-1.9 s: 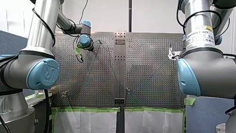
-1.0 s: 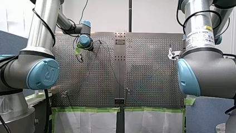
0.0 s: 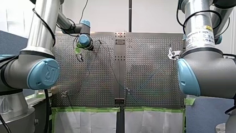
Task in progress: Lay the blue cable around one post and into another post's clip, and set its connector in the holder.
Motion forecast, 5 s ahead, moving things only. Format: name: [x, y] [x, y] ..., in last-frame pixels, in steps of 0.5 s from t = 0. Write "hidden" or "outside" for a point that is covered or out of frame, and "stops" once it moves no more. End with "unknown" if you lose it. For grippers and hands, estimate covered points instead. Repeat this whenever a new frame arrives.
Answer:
robot's left gripper: [91, 48] [93, 48] [91, 48] [93, 47] [94, 45] [93, 45] [92, 40] [96, 33] [96, 36] stops

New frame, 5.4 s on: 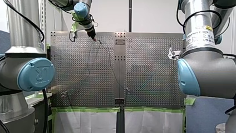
robot's left gripper: [94, 36] [93, 36] [93, 36] [93, 36] [93, 36] [95, 34] [101, 46] [103, 60] [101, 74] [98, 80] [94, 86]

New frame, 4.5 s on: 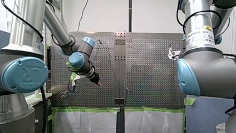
robot's left gripper: [98, 80] [94, 86] [95, 86] [99, 80] [95, 76] [94, 73] [93, 74] stops

